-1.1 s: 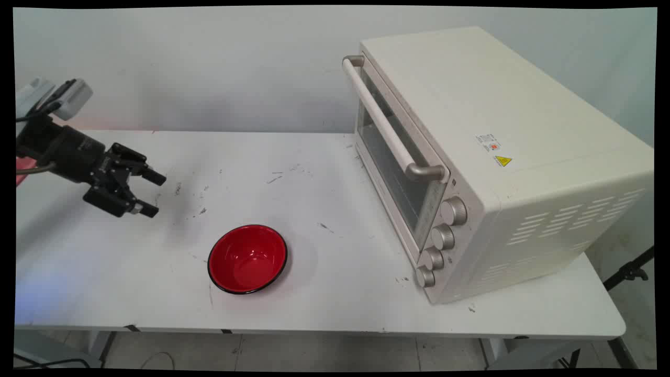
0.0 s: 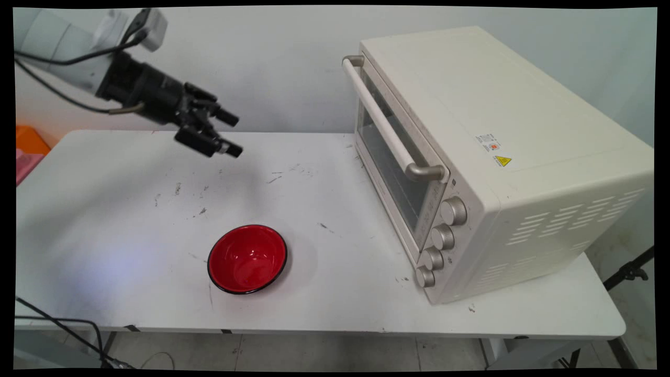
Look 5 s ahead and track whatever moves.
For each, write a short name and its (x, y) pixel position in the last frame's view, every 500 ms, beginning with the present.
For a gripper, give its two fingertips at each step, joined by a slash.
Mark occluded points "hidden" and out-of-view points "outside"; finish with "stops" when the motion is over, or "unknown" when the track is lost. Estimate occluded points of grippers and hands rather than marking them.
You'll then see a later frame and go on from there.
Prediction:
toaster oven glass door: (393, 150) (393, 150) (393, 150) (393, 150) (393, 150) (393, 150) (393, 150) (393, 150) (393, 150) (386, 152) (377, 155)
black robot gripper: (240, 152)/(237, 121) (279, 126)/(273, 95) (309, 112)/(300, 80) (339, 101)/(327, 69) (362, 97)/(348, 64) (377, 93)/(367, 68) (382, 94)/(374, 75) (383, 96)/(375, 82) (381, 99)/(375, 89) (371, 104)/(365, 96) (355, 108)/(349, 101)

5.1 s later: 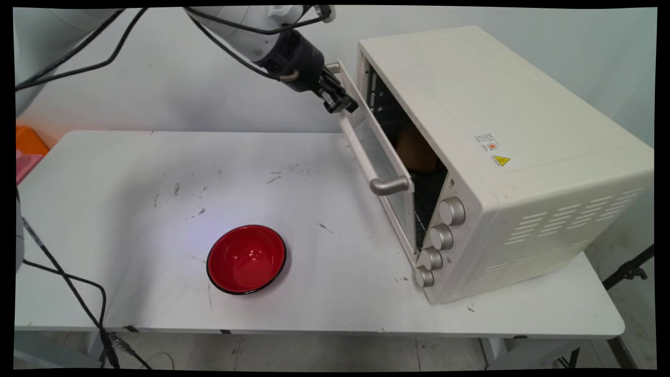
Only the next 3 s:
toaster oven glass door: (376, 155) (364, 162) (353, 168) (343, 175) (337, 181) (334, 187) (332, 191)
black robot gripper: (353, 109)/(347, 102) (335, 122)/(329, 115) (317, 135)/(312, 127) (300, 148)/(297, 140) (287, 159)/(287, 151) (279, 169)/(281, 160) (276, 174)/(278, 164)

